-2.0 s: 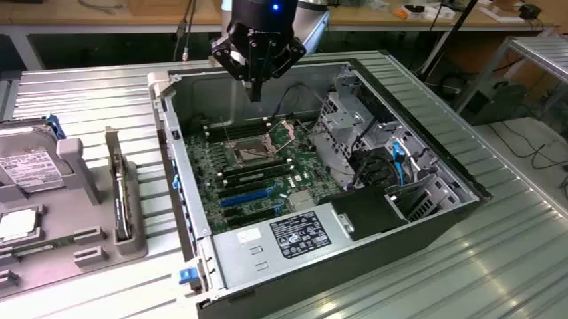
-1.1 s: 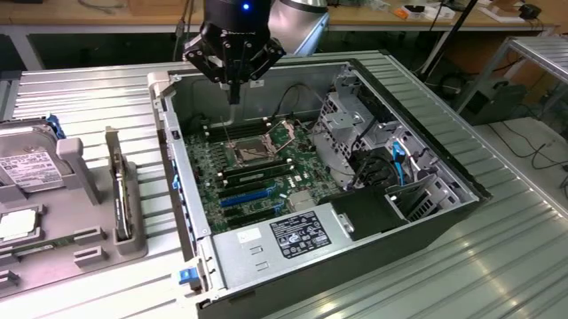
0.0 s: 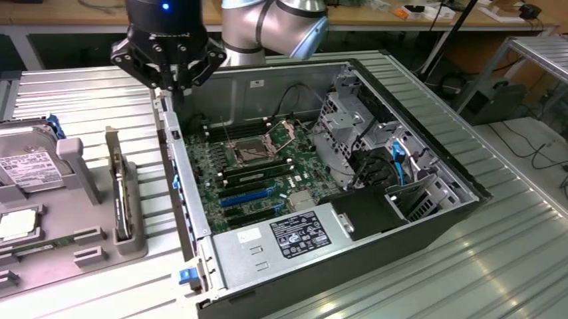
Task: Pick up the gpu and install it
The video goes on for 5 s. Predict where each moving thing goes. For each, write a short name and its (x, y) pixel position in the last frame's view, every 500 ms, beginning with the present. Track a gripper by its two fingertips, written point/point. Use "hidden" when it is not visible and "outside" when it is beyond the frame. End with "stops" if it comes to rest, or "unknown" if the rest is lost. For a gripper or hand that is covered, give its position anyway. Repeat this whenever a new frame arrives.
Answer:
black two-finger gripper: (176, 112)/(182, 111) (149, 115)/(155, 114) (124, 118)/(131, 117) (104, 121)/(112, 120) (101, 121)/(109, 120) (98, 122)/(106, 121) (95, 122)/(103, 121) (91, 122)/(98, 121) (87, 123)/(95, 122) (83, 123)/(91, 122) (80, 124)/(88, 123)

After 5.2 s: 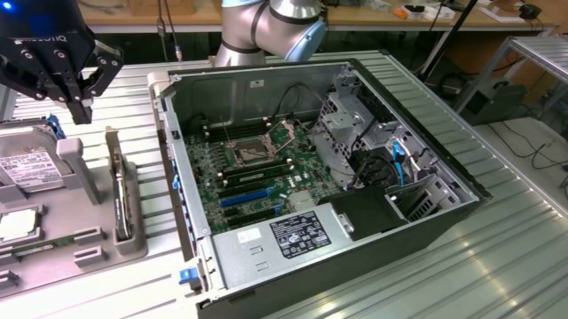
black two-finger gripper: (79, 124)/(87, 123) (76, 125)/(84, 124) (74, 125)/(81, 124) (71, 125)/(79, 124) (67, 125)/(75, 124) (62, 126)/(70, 125) (56, 127)/(64, 126) (52, 128)/(60, 127) (48, 128)/(56, 127) (44, 128)/(51, 127) (39, 129)/(47, 128)

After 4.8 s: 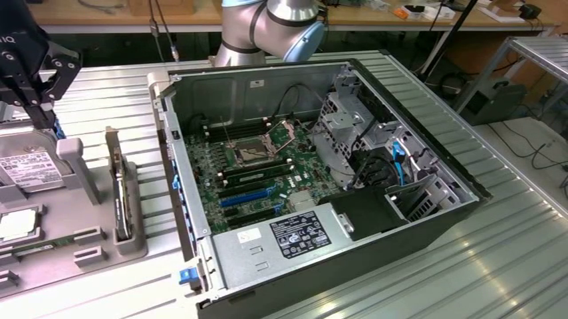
black two-finger gripper: (41, 128)/(49, 128) (37, 129)/(45, 128) (34, 130)/(42, 129) (30, 130)/(38, 129) (28, 130)/(37, 129) (24, 130)/(39, 129) (9, 130)/(50, 127) (31, 133)/(74, 129) (57, 138)/(98, 134) (64, 143)/(103, 139) (71, 157)/(109, 153)

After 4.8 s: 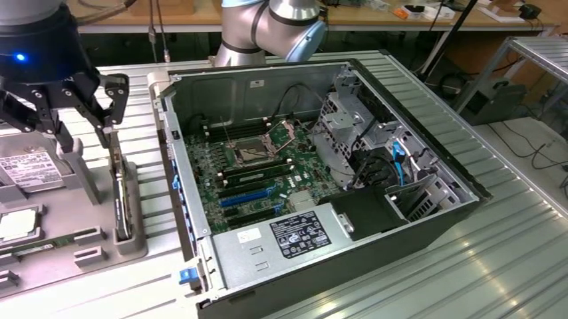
black two-finger gripper: (68, 152)/(106, 148) (74, 165)/(112, 161) (85, 174)/(121, 170) (99, 182)/(132, 177) (100, 188)/(133, 184) (101, 194)/(133, 190) (102, 200)/(134, 197) (104, 202)/(136, 199) (103, 203)/(135, 199) (105, 203)/(134, 200) (108, 203)/(132, 200)

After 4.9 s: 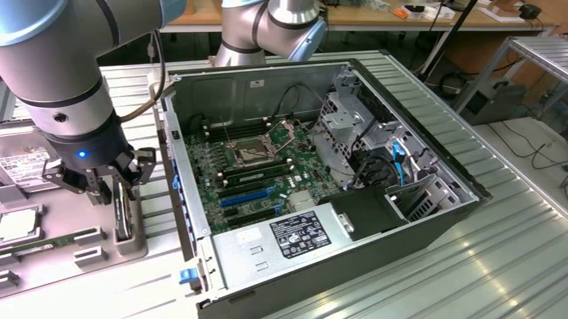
graphics card: (121, 195) (121, 195) (120, 195) (120, 196) (117, 191) (115, 187) (113, 183) (110, 178) (106, 170) (99, 155) (91, 140)
black two-finger gripper: (107, 203)/(132, 200) (109, 203)/(130, 200) (110, 203)/(129, 201) (110, 203)/(127, 201) (107, 196)/(124, 195) (104, 190)/(122, 188) (100, 184)/(120, 181) (97, 177)/(117, 175) (92, 167)/(113, 164) (83, 149)/(106, 146) (75, 131)/(99, 128)

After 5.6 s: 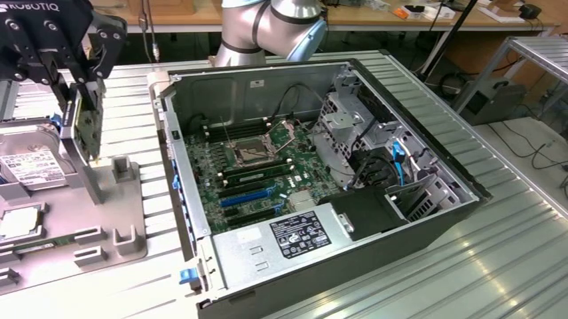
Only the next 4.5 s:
graphics card: (83, 121) (89, 121) (94, 120) (100, 120) (105, 119) (112, 118) (119, 118) (126, 117) (132, 115) (132, 115)
black two-finger gripper: (67, 111)/(91, 108) (72, 110)/(96, 108) (78, 110)/(101, 107) (83, 109)/(107, 107) (89, 108)/(112, 106) (96, 108)/(119, 106) (104, 107)/(126, 105) (111, 107)/(133, 105) (117, 105)/(139, 104) (117, 105)/(139, 104)

